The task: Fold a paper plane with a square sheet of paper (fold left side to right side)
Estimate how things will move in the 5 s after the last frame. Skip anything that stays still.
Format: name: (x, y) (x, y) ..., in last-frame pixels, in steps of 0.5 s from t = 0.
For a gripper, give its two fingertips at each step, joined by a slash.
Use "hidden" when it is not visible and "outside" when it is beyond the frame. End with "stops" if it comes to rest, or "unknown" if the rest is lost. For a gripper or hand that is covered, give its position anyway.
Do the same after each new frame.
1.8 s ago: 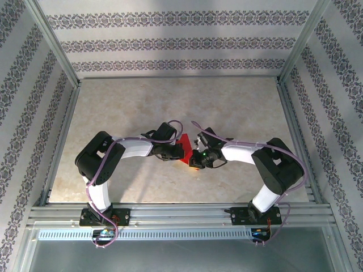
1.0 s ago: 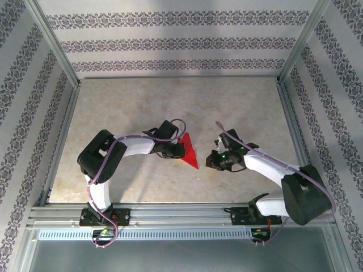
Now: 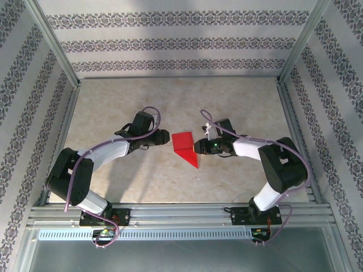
robot's left gripper: (162, 138)/(168, 137) (159, 138)/(167, 137) (162, 136)/(169, 132) (169, 139)/(175, 135) (177, 135)/(180, 133) (179, 134)/(179, 133) (178, 134)/(178, 134) (178, 134)/(178, 134) (178, 134)/(178, 134) (177, 135)/(178, 135) (160, 131)/(165, 128)
robot's right gripper: (194, 149)/(198, 149) (193, 149)/(195, 150) (194, 144)/(194, 144) (194, 143)/(194, 143) (194, 143)/(194, 143) (198, 142)/(204, 142) (187, 156)/(197, 151) (185, 160)/(193, 155) (188, 159)/(194, 155) (191, 157)/(192, 156) (191, 157)/(192, 157)

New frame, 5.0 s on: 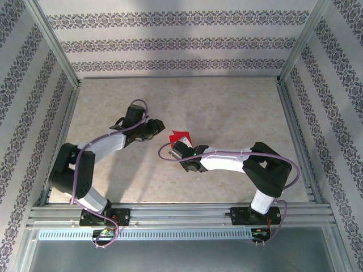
robot's left gripper: (160, 131)/(164, 128) (143, 134)/(148, 130) (144, 136)/(149, 132) (155, 144)/(160, 141) (173, 148)/(179, 145) (178, 146)/(184, 143) stops
robot's right gripper: (191, 157)/(192, 157) (190, 159)/(191, 159) (191, 161)/(192, 161) (193, 161)/(193, 161) (191, 159)/(191, 159) (190, 160)/(191, 160) (190, 160)/(191, 160) (189, 159)/(191, 160) (191, 151)/(196, 152) (192, 147)/(197, 148) (187, 147)/(191, 149)

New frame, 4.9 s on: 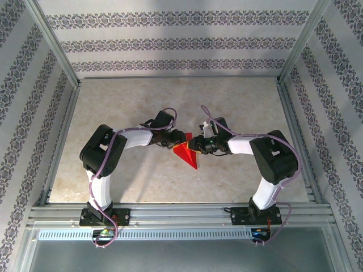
robot's left gripper: (180, 145)/(185, 142) (180, 144)/(185, 142) (180, 144)/(185, 142) (180, 144)/(186, 142) (180, 144)/(186, 142) (180, 144)/(186, 141) (179, 141)/(186, 138) (187, 138)/(188, 138) (188, 143)/(188, 143) stops

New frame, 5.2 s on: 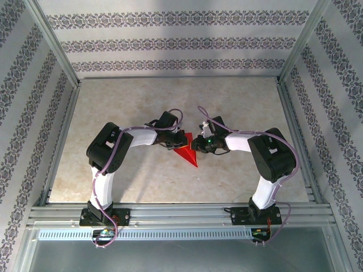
robot's right gripper: (191, 148)/(193, 148) (194, 142)/(196, 142) (189, 155)/(189, 155) (191, 161)/(191, 161) (191, 164)/(192, 164) (192, 165)/(192, 165) (192, 165)/(193, 166) (193, 166)/(193, 166) (194, 168)/(194, 168) (197, 164)/(197, 164) (189, 155)/(189, 155)

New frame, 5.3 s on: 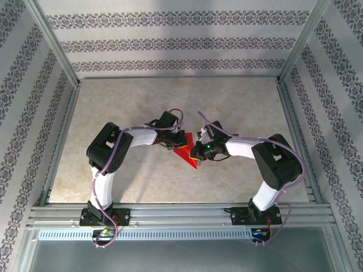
robot's left gripper: (187, 145)/(187, 145) (187, 145)/(187, 145) (186, 144)/(186, 144) (179, 136)/(180, 136) (170, 125)/(170, 125) (185, 136)/(185, 136) (184, 141)/(184, 141) stops
robot's right gripper: (190, 157)/(190, 157) (191, 160)/(191, 160) (191, 160)/(191, 160) (191, 160)/(191, 160) (191, 160)/(191, 160) (191, 160)/(191, 160) (191, 160)/(191, 160) (186, 148)/(186, 148) (184, 151)/(184, 151) (184, 152)/(184, 152) (188, 158)/(188, 158)

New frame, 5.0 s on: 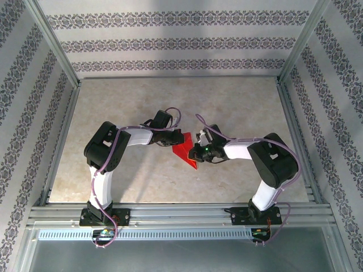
robot's left gripper: (183, 141)/(184, 141) (183, 141)/(184, 141) (183, 141)/(184, 141) (183, 141)/(184, 141) (183, 141)/(183, 141) (183, 139)/(185, 139) (173, 122)/(180, 121) (150, 134)/(161, 132) (148, 133)/(159, 131) (149, 135)/(161, 133) (153, 129)/(164, 126)
robot's right gripper: (188, 158)/(188, 158) (192, 164)/(192, 164) (186, 152)/(187, 152) (184, 150)/(185, 150) (184, 149)/(184, 149) (191, 147)/(194, 149) (209, 142)/(217, 145) (199, 148)/(205, 150) (192, 146)/(196, 148) (189, 144)/(191, 145) (194, 131)/(194, 131)

